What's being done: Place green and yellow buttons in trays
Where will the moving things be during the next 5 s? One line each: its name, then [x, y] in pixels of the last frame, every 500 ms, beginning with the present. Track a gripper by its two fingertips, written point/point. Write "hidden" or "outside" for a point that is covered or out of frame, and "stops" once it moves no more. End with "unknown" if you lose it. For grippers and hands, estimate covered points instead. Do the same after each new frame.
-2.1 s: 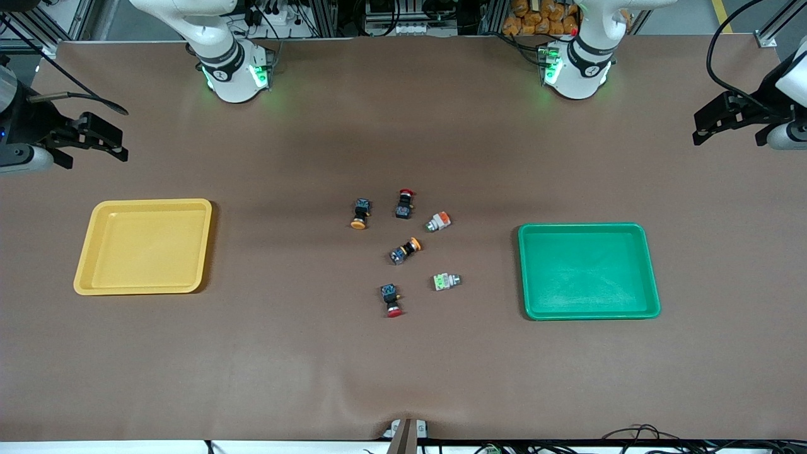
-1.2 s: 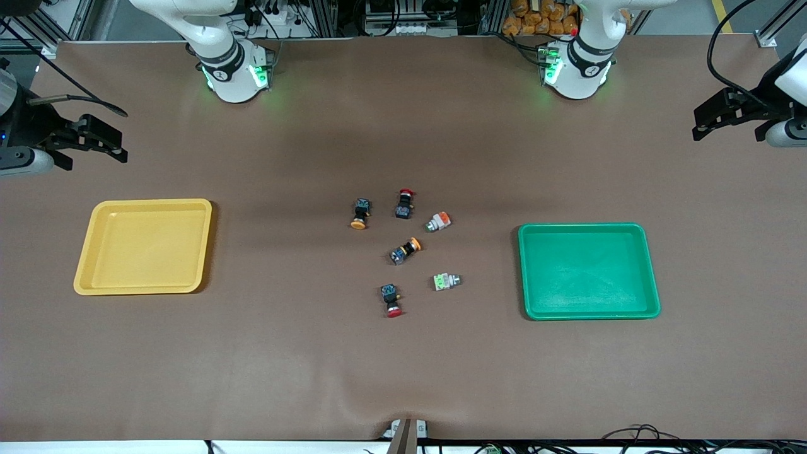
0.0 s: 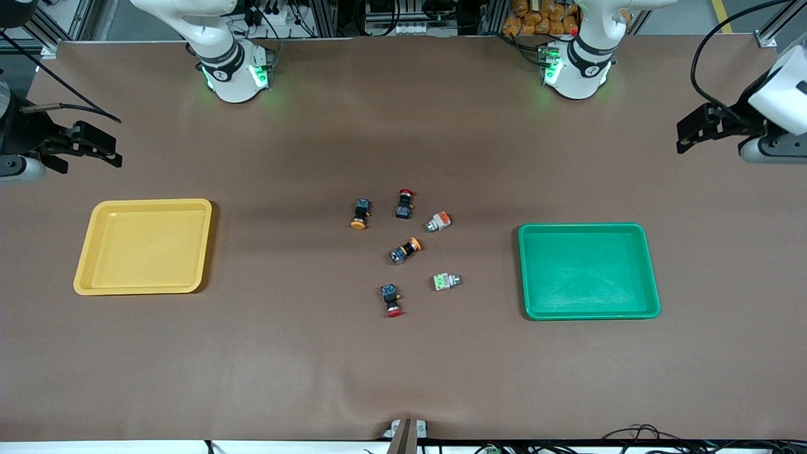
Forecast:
robot's left gripper: [680, 150]/[738, 151] [655, 178]/[709, 181] [585, 219]/[633, 219] [502, 255]/[542, 254] [445, 276]/[481, 275] [432, 280]/[466, 276] [430, 279]/[462, 275] [432, 280]/[464, 276] [439, 286]/[462, 284] [504, 293]/[530, 291] [581, 276]/[606, 271]
robot's right gripper: [69, 168]/[119, 162] [69, 169]/[119, 163] [68, 169]/[117, 163] [64, 174]/[111, 171] [73, 200]/[113, 202] [114, 209]/[152, 207] [174, 215]/[212, 214] [237, 233]/[274, 234] [293, 224]/[327, 231] [322, 223]/[354, 232] [339, 215]/[370, 224]

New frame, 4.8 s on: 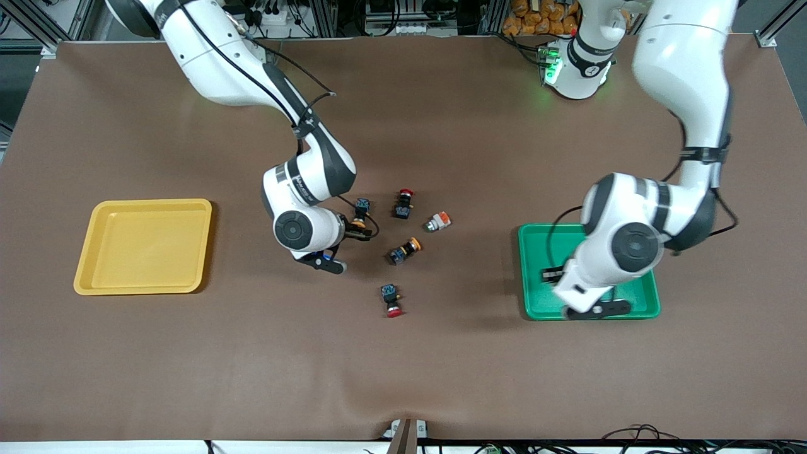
yellow-capped black button: [361, 213] [361, 213] [355, 213] [324, 220] [267, 230] [201, 237] [136, 244] [135, 240] [135, 238] [135, 238] hidden
robot's left gripper: [552, 280]/[578, 276] [592, 278]/[615, 272] [595, 282]/[628, 273] [551, 262]/[586, 252] [473, 235]/[503, 219] [432, 224]/[460, 206] [429, 231]/[455, 213] [426, 232]/[452, 215] [427, 228]/[448, 216] [431, 232]/[450, 222] [471, 245]/[493, 236]
robot's right gripper: [333, 221]/[364, 230] [343, 212]/[371, 220] [355, 215]/[366, 218] [319, 224]/[331, 227] [244, 252]/[256, 253] [164, 261]/[175, 259] [133, 252]/[143, 249] [131, 244]/[140, 241] [126, 243]/[151, 238] [132, 242]/[159, 239] [185, 237]/[214, 244]

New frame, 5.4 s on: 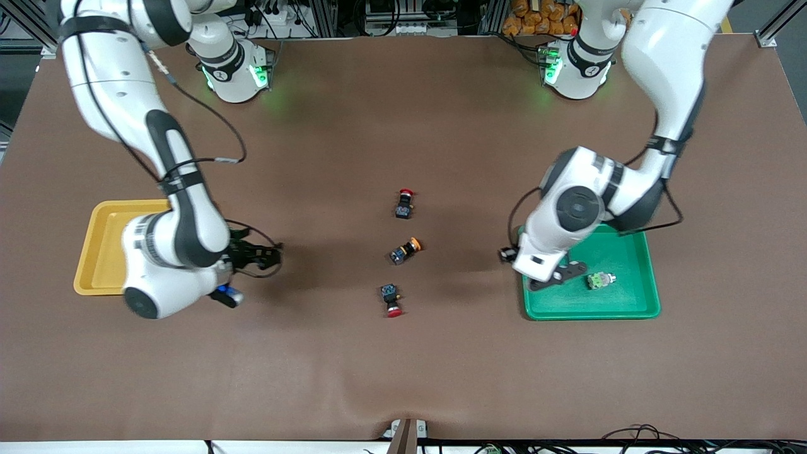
yellow-capped black button: [405, 251] [405, 251] [405, 251] [405, 251] [395, 251] [368, 251] [313, 245] [229, 240] [184, 245] stops
robot's left gripper: [510, 259]/[533, 250] [552, 269]/[575, 260] [567, 274]/[596, 261] [575, 276]/[610, 264] [619, 251]/[665, 239] [642, 222]/[694, 215] [683, 207]/[740, 204] [698, 192]/[760, 192] [697, 173]/[757, 173] stops
robot's right gripper: [252, 230]/[281, 245] [323, 238]/[344, 265] [374, 238]/[388, 268] [391, 237]/[404, 265] [398, 243]/[406, 261] [369, 246]/[374, 257] [307, 245]/[315, 255] [218, 244]/[229, 248] [179, 248]/[190, 249] [171, 249]/[182, 249] [170, 249]/[184, 249]

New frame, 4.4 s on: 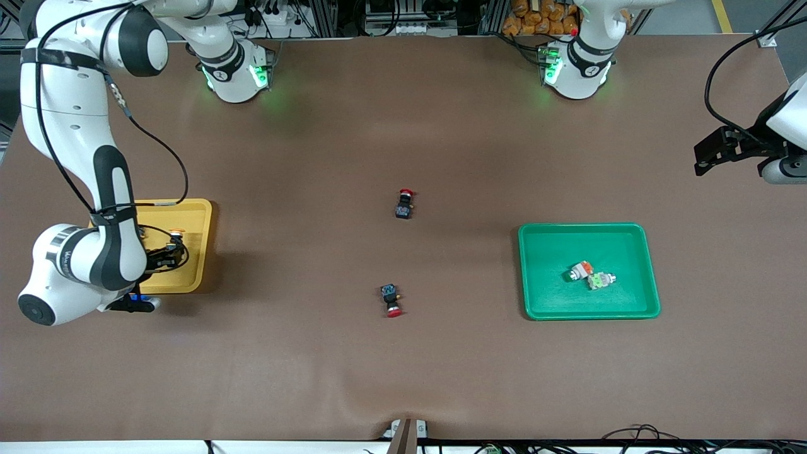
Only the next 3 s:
robot's left gripper: [699, 173]/[758, 173] [697, 174]/[756, 174] [698, 175]/[757, 174] [698, 175]/[757, 174] [703, 175]/[761, 174] [704, 175]/[763, 174] [686, 163]/[741, 164]
robot's right gripper: [171, 249]/[182, 249] [171, 248]/[183, 248] [159, 248]/[189, 248] [134, 287]/[170, 281] [52, 297]/[96, 288] outside/[44, 182] [34, 178]/[88, 167]

